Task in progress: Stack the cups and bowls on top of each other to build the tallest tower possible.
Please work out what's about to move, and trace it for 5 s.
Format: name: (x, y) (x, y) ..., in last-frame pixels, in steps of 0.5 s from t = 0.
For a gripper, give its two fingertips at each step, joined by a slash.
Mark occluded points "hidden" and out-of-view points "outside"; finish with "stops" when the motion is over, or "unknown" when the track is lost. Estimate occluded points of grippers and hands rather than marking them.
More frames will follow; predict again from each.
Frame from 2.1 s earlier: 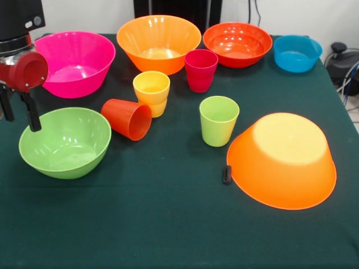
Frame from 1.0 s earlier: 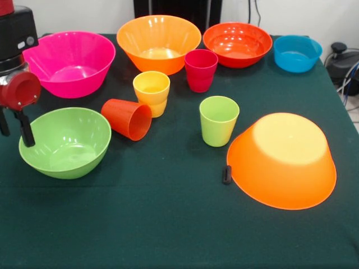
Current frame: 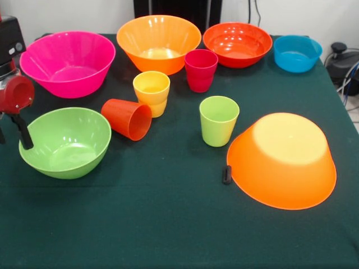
gripper: (27, 147)/(8, 144) (44, 147)/(24, 147) (64, 155)/(44, 155) (69, 155)/(49, 156) (72, 151)/(53, 152) (55, 142)/(34, 143) (17, 123)/outside (8, 122)/outside (16, 140)/outside (36, 155)/(17, 154) (41, 157)/(22, 156)

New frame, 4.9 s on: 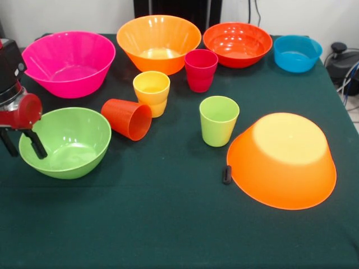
green bowl: (65, 143) (65, 143) (65, 143) (65, 143) (66, 142) (66, 142) (67, 142) (68, 143) (63, 163) (66, 166) (74, 168)
gripper: (41, 157)/(22, 156) (42, 158)/(23, 157) (46, 159)/(27, 158) (49, 160)/(31, 159) (46, 159)/(28, 159) (48, 159)/(29, 159) (58, 164)/(41, 164) (54, 168)/(36, 168) (43, 175)/(43, 175) (43, 171)/(43, 171) (44, 139)/(44, 139)

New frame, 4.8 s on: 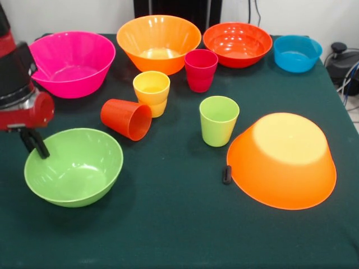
gripper: (43, 156)/(43, 156) (43, 121)/(43, 121) (40, 105)/(40, 105) (39, 103)/(39, 103) (34, 111)/(34, 111) (47, 118)/(22, 120) (55, 126)/(31, 128) (66, 132)/(43, 135) (80, 138)/(59, 141) (95, 143)/(75, 146) (98, 144)/(78, 147)

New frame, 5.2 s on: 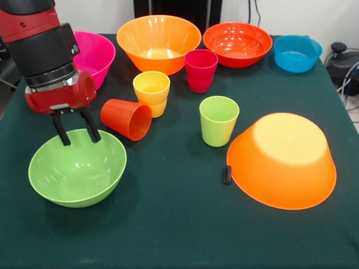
gripper: (94, 141)/(74, 144) (72, 125)/(52, 126) (68, 122)/(56, 118) (78, 118)/(70, 112) (72, 116)/(65, 110) (73, 127)/(66, 121) (70, 132)/(64, 125) (71, 132)/(64, 125) (69, 132)/(63, 126) (64, 132)/(59, 125) (63, 132)/(59, 125)

